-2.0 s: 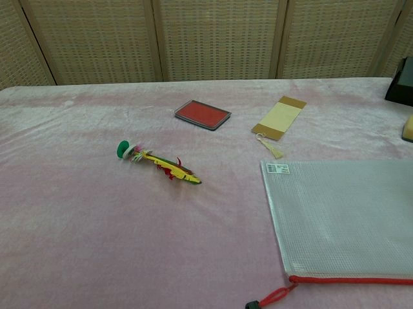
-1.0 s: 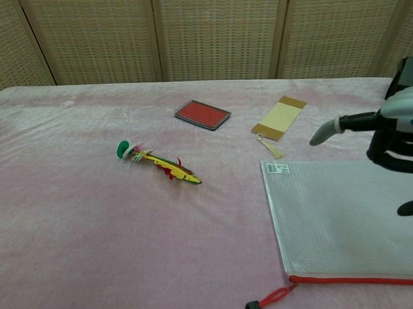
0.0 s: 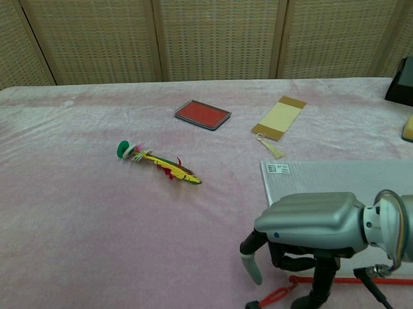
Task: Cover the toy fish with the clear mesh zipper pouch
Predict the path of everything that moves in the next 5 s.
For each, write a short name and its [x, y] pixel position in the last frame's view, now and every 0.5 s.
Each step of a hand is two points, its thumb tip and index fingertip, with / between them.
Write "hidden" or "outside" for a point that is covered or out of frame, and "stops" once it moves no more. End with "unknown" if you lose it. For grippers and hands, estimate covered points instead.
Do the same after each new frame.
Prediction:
clear mesh pouch with red zipper: [376, 216] [376, 216] [376, 216] [376, 216] [376, 216] [376, 214] [365, 205] [323, 198] [296, 196] [296, 195] [295, 191]
left robot hand: outside outside outside outside outside outside outside outside outside [52, 126]/[69, 72] [149, 154]/[173, 106]
right robot hand: [292, 306]/[259, 283] [271, 308]/[246, 291] [268, 305]/[252, 291] [266, 294]/[261, 290] [268, 299]/[265, 295] [258, 276]/[256, 274] [234, 196]/[232, 192] [209, 107]/[208, 102] [194, 76]/[194, 70] [201, 71]/[201, 64] [205, 63]/[205, 56]

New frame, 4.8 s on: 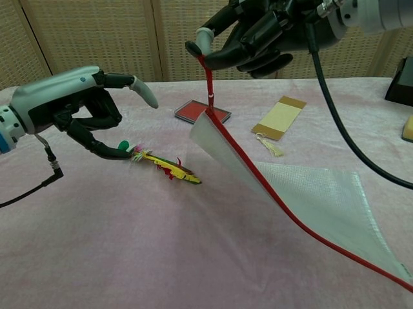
clear mesh pouch with red zipper: [296, 191] [294, 191] [294, 186] [291, 175] [279, 154] [263, 142] [252, 123] [237, 98] [221, 74] [208, 61] [204, 59]
left robot hand: [130, 155]/[156, 106] [177, 151]/[198, 107] [195, 135]/[202, 108] [207, 118]/[204, 103] [205, 96]/[201, 83] [202, 76]/[197, 63] [197, 54]/[192, 42] [189, 15]/[184, 8] [161, 1]/[156, 0] [139, 0]/[134, 0] [132, 0]/[128, 0]
right robot hand: [205, 61]/[205, 54] [205, 66]/[206, 60] [210, 63]/[210, 56] [220, 63]/[219, 56] [245, 76]/[243, 69] [255, 95]/[253, 89] [260, 109]/[257, 103] [271, 126]/[268, 120] [301, 148]/[298, 144] [322, 160]/[319, 155] [336, 162]/[332, 158]

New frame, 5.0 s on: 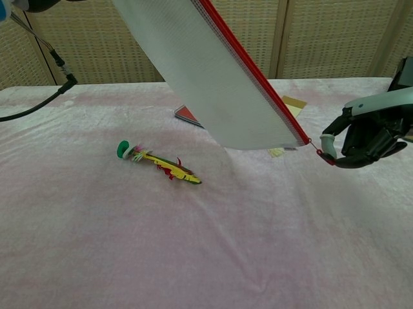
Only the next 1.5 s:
clear mesh pouch with red zipper: [204, 59] [179, 105] [162, 151] [148, 188]
right robot hand: [336, 162]/[332, 158] [352, 173]/[307, 115] outside outside

